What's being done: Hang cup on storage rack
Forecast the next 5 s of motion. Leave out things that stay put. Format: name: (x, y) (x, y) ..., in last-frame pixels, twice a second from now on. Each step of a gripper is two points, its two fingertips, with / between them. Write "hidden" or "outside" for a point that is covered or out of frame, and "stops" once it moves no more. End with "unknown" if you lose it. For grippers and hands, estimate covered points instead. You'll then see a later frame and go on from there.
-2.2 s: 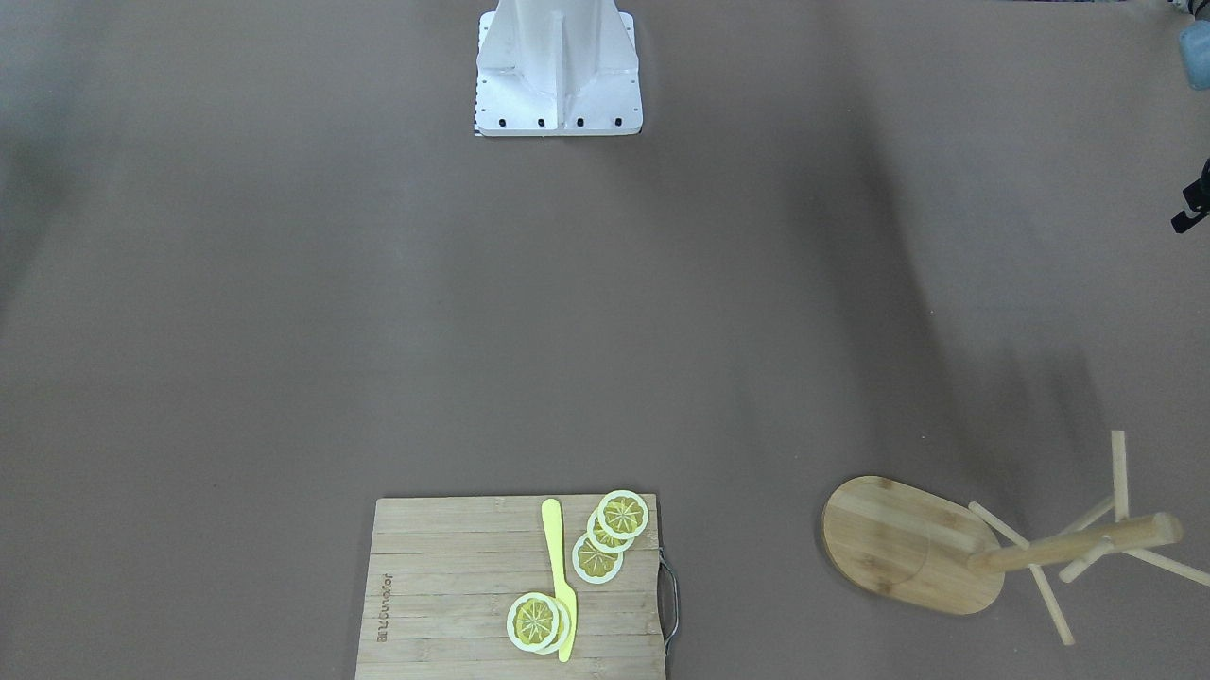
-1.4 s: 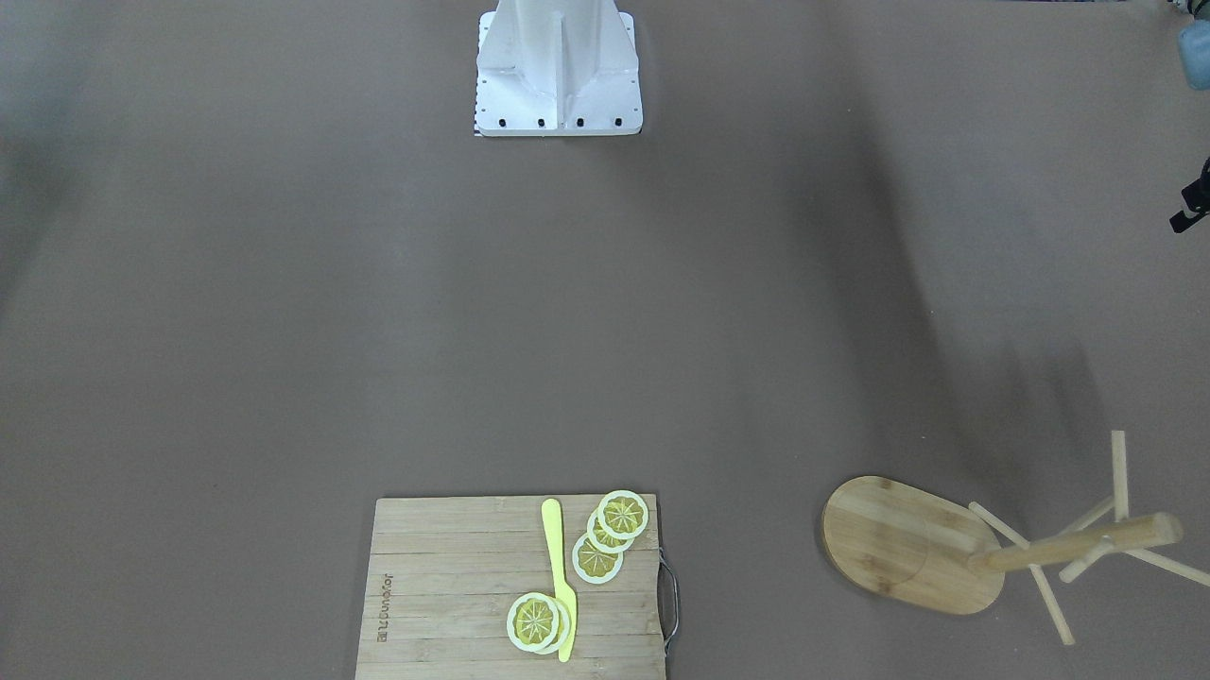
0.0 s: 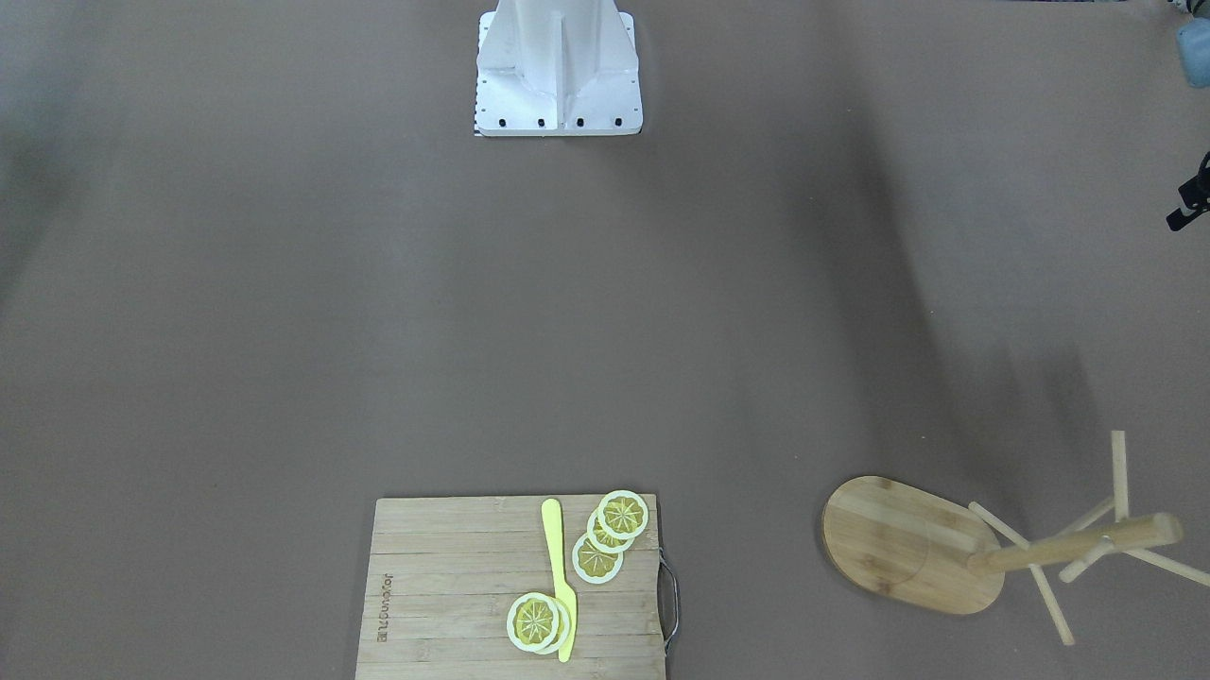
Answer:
blue mug: hidden hidden hidden hidden hidden hidden (199, 355) (335, 328) (490, 297) (588, 278) (592, 279)
robot's left gripper: outside/(1173, 225) outside/(1166, 225) outside/(1165, 225) outside/(1165, 226) outside/(1165, 226) outside/(1165, 227) outside/(1160, 231) (1180, 277)/(1113, 243) (1122, 291)/(1057, 248) (995, 308)/(939, 256) (798, 310)/(750, 254)
robot's right gripper: outside outside outside outside outside outside (132, 361)/(129, 361) (398, 296)/(395, 295) (528, 263)/(525, 263) (564, 260)/(560, 260) (580, 259)/(532, 248)

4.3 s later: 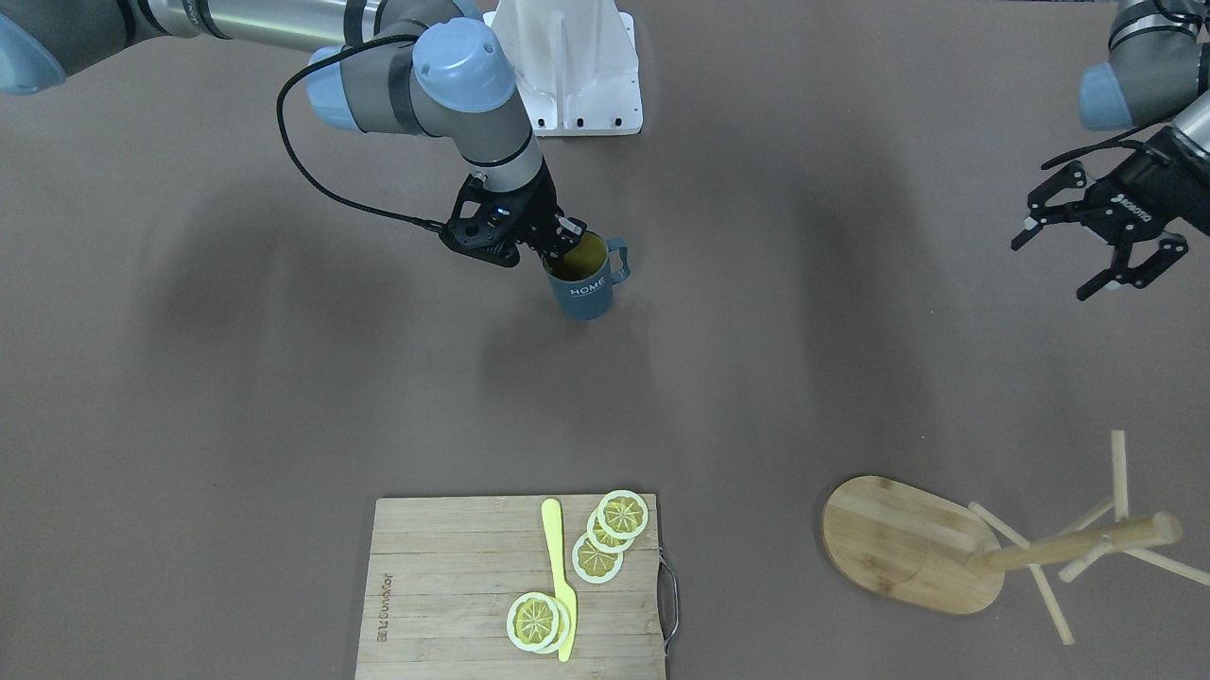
blue mug: (586, 278) (591, 278) (595, 279) (597, 280) (597, 280) (597, 280) (597, 280) (597, 280) (597, 280) (597, 278) (612, 297)
robot's left gripper: (1046, 300)/(987, 251) (880, 318)/(828, 263) (718, 279)/(677, 224) (673, 265)/(640, 214) (654, 272)/(623, 225) (646, 280)/(618, 237) (652, 296)/(626, 252) (646, 289)/(622, 247) (638, 281)/(618, 246) (628, 270)/(619, 252) (636, 278)/(628, 266)
robot's right gripper: (557, 263)/(554, 262) (579, 259)/(552, 252) (509, 271)/(446, 259) (325, 297)/(256, 295) (139, 316)/(62, 321) (82, 313)/(4, 317) stops

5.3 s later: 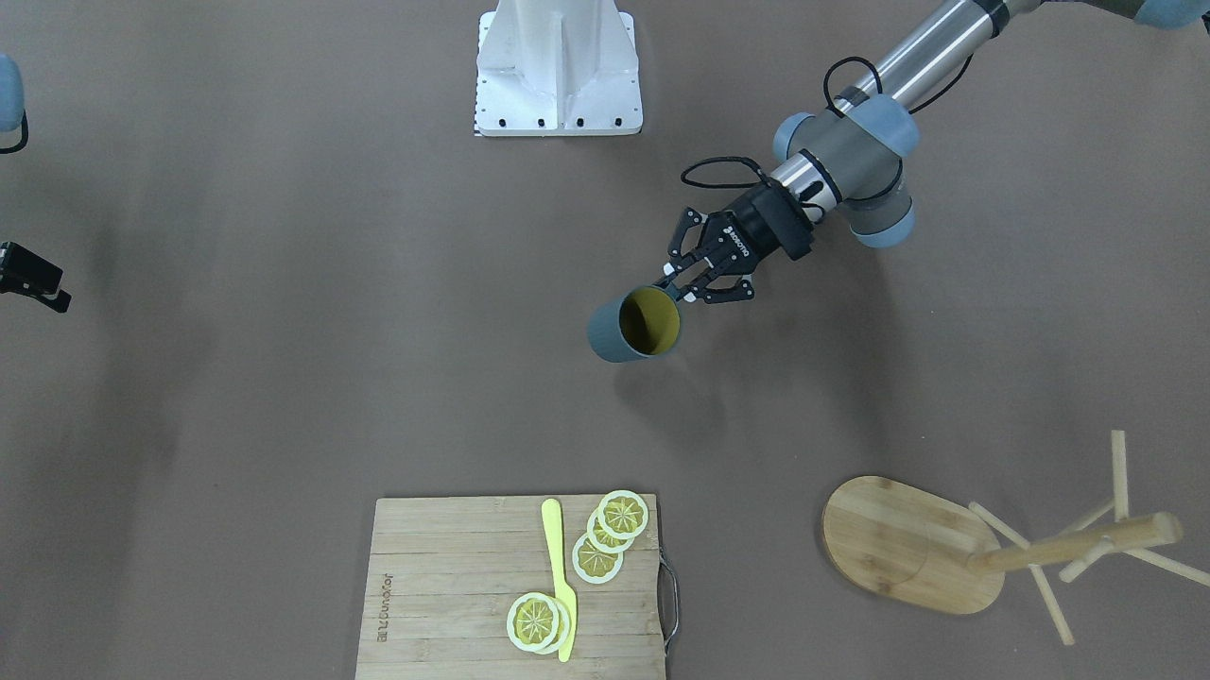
blue mug: (635, 325) (761, 408) (887, 491) (965, 546) (995, 573) (1026, 587) (1059, 589) (1072, 586) (1069, 583) (1063, 581) (1057, 580)
robot's left gripper: (663, 304)/(653, 292) (748, 354)/(741, 344) (895, 431)/(898, 429) (962, 503)/(975, 508) (990, 520)/(1011, 527) (1014, 530)/(1037, 540) (1062, 540)/(1087, 549) (1064, 531)/(1089, 540) (1065, 526)/(1089, 536) (1051, 519)/(1094, 535) (1008, 460)/(1113, 498)
robot's right gripper: (65, 306)/outside (20, 293)/outside outside outside outside outside outside outside stops

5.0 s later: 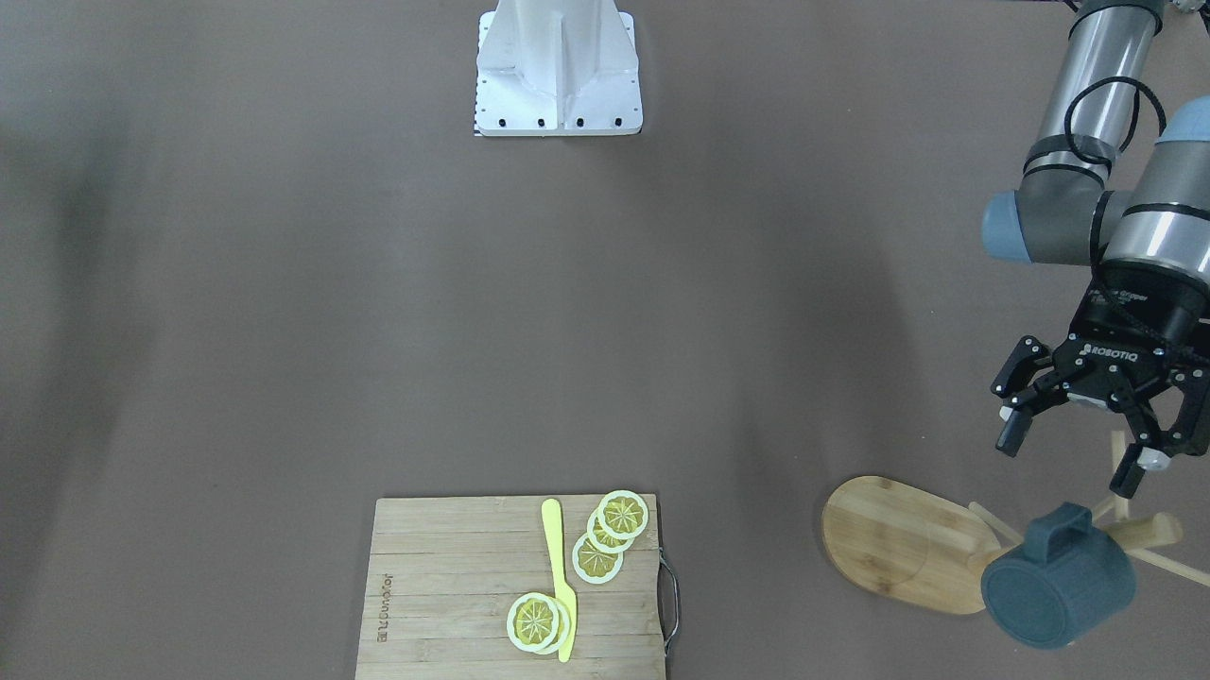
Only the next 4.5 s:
robot's left gripper: (1008, 459)/(1113, 497) (1065, 425)/(1113, 426) outside/(1187, 400) outside outside outside outside outside outside/(1202, 236) outside/(1202, 238)

